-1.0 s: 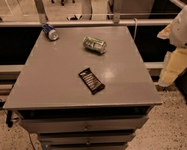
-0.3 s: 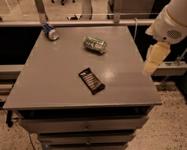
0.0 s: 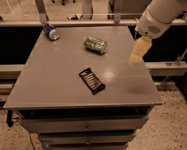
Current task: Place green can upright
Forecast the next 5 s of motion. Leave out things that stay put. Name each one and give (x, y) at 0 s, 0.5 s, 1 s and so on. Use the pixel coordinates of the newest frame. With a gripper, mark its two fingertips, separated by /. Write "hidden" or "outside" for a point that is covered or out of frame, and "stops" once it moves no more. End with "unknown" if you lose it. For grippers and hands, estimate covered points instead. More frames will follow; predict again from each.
green can: (95, 45) (95, 45) (95, 45) (95, 45) (95, 45) (95, 45) (96, 43) (98, 40) (101, 35) (107, 31) (112, 28)
robot gripper: (131, 64)/(136, 30) (115, 56)/(123, 27) (104, 52)/(112, 27) (94, 52)/(103, 28) (85, 51)/(93, 30) (85, 52)/(92, 32) (88, 50)/(93, 35) (91, 46)/(95, 34) (94, 40)/(99, 29) (100, 34)/(105, 24) (106, 29)/(112, 19)

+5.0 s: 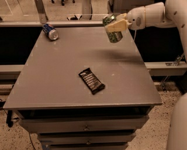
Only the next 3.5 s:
green can: (112, 28) (121, 31) (124, 36) (124, 41) (123, 44) (122, 48) (121, 52) (121, 54)
robot gripper: (106, 29)/(112, 19) (116, 32)/(120, 22) (119, 37)/(124, 28) (120, 42)/(124, 32) (118, 45)/(123, 35) (117, 50)/(121, 39) (118, 57)/(121, 40) (120, 63)/(120, 40)

